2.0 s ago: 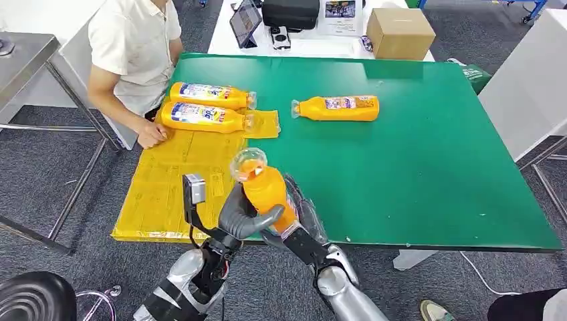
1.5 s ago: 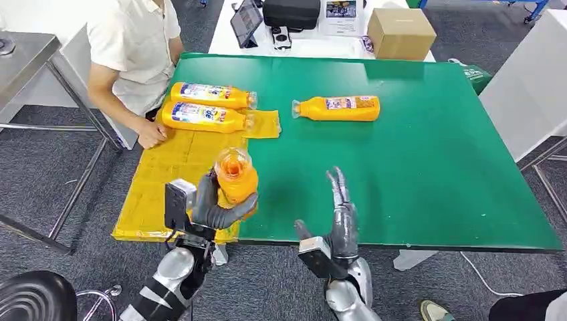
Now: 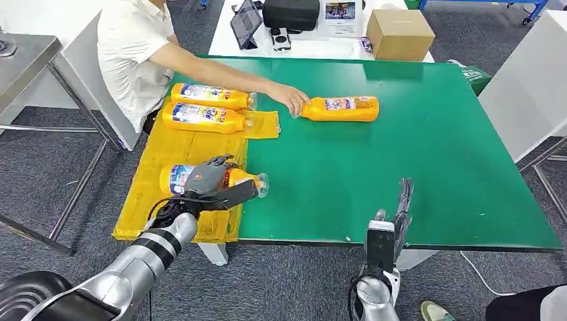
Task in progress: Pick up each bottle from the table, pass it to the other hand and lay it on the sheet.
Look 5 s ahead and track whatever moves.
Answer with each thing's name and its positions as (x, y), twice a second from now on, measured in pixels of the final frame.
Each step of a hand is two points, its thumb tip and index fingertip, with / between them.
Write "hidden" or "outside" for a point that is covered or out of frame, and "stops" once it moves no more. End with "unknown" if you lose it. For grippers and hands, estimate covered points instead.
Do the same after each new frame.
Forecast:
orange juice bottle: (212, 181) (210, 190) (210, 193) (211, 194) (210, 176) (208, 149) (206, 136) stops
orange juice bottle: (338, 108) (339, 110) (345, 145) (353, 188) (354, 204) (352, 201) (351, 197) (349, 192) (335, 191) (307, 194) (282, 200)
left robot hand: (232, 188)/(233, 158) (242, 194)/(241, 164) (253, 202)/(245, 162) (264, 211)/(248, 158) (273, 224)/(255, 160) (280, 233)/(261, 165) (284, 231)/(263, 164) (285, 230)/(262, 161) (287, 234)/(265, 174) (291, 242)/(271, 199) (294, 232)/(264, 190)
right robot hand: (382, 210)/(403, 180) (377, 212)/(399, 182) (360, 218)/(389, 186) (340, 225)/(378, 189) (348, 228)/(378, 188) (364, 226)/(381, 181) (364, 219)/(379, 177) (363, 213)/(374, 182) (349, 216)/(357, 184) (319, 225)/(329, 186) (296, 236)/(306, 191)
human hand (person's right) on the left: (309, 102)/(301, 114) (311, 105)/(302, 116) (313, 136)/(303, 148) (315, 174)/(305, 187) (281, 175)/(272, 188) (245, 150)/(239, 164) (226, 99)/(228, 112) (195, 46)/(201, 55) (186, 45)/(192, 53) stops

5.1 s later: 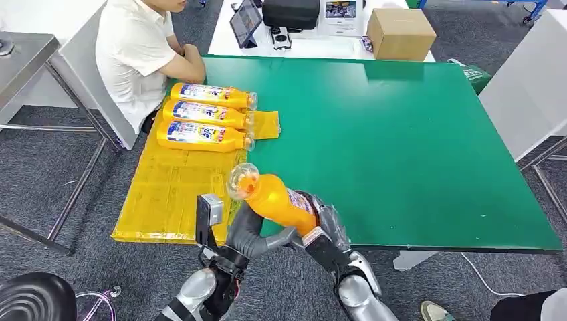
orange juice bottle: (277, 201) (279, 205) (282, 197) (281, 195) (281, 197) (280, 198) (276, 197) (265, 191) (245, 178) (230, 172) (223, 176)
left robot hand: (294, 231)/(262, 188) (295, 224)/(264, 179) (295, 211)/(264, 176) (295, 209)/(263, 176) (296, 211)/(264, 178) (295, 212)/(262, 178) (290, 210)/(256, 176) (281, 207)/(249, 169) (265, 197)/(247, 160) (251, 191)/(257, 160) (244, 192)/(251, 165)
right robot hand: (291, 238)/(301, 192) (286, 239)/(298, 198) (283, 232)/(301, 193) (281, 231)/(301, 190) (277, 235)/(297, 180) (277, 236)/(293, 171) (293, 226)/(302, 169) (328, 215)/(344, 159) (375, 209)/(411, 150) (419, 206)/(461, 155) (417, 203)/(456, 156)

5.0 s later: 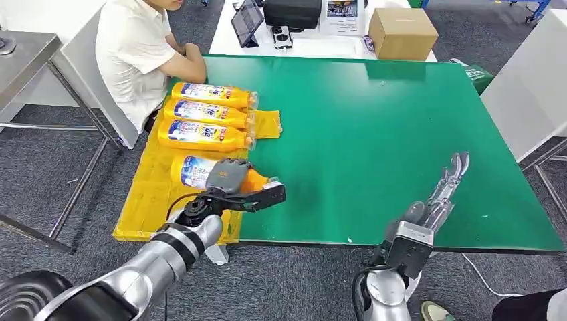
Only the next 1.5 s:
left robot hand: (244, 192)/(251, 165) (241, 194)/(247, 168) (271, 193)/(280, 156) (289, 195)/(293, 142)
right robot hand: (417, 203)/(456, 156) (406, 200)/(439, 155) (404, 202)/(436, 160) (402, 205)/(434, 162)

